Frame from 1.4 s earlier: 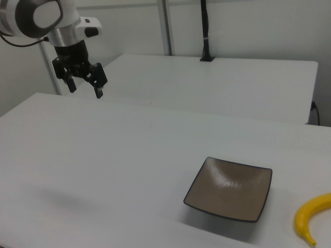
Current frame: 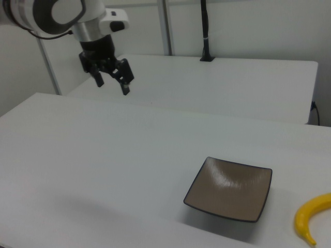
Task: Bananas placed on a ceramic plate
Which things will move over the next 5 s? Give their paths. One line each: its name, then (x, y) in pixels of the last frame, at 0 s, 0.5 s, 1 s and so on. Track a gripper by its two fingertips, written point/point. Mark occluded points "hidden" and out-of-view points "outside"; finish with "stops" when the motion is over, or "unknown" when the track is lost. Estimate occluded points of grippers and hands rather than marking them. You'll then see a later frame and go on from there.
yellow banana: (317, 211) (317, 211) (317, 211) (317, 211) (317, 211) (317, 211) (317, 211) (317, 210) (318, 199) (297, 173) (249, 128)
gripper: (126, 94)/(103, 87) (178, 100)/(156, 91) (229, 125)/(204, 115) (276, 143)/(248, 131) (312, 163)/(282, 149) (329, 192)/(300, 176) (330, 211)/(301, 195) (328, 218)/(304, 204) (322, 211)/(312, 206) (315, 168)/(304, 163) (253, 128)/(242, 125)

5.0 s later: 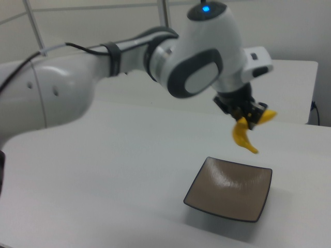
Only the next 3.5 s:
yellow banana: (249, 128) (236, 144) (223, 160) (215, 173) (218, 177) (222, 181) (225, 185) (230, 189)
gripper: (253, 128)/(243, 125) (208, 137)/(198, 135) (210, 159)/(200, 156) (218, 173)/(208, 170) (226, 176)/(208, 171) (204, 143)/(177, 137) (136, 115)/(110, 109) (94, 105)/(69, 100)

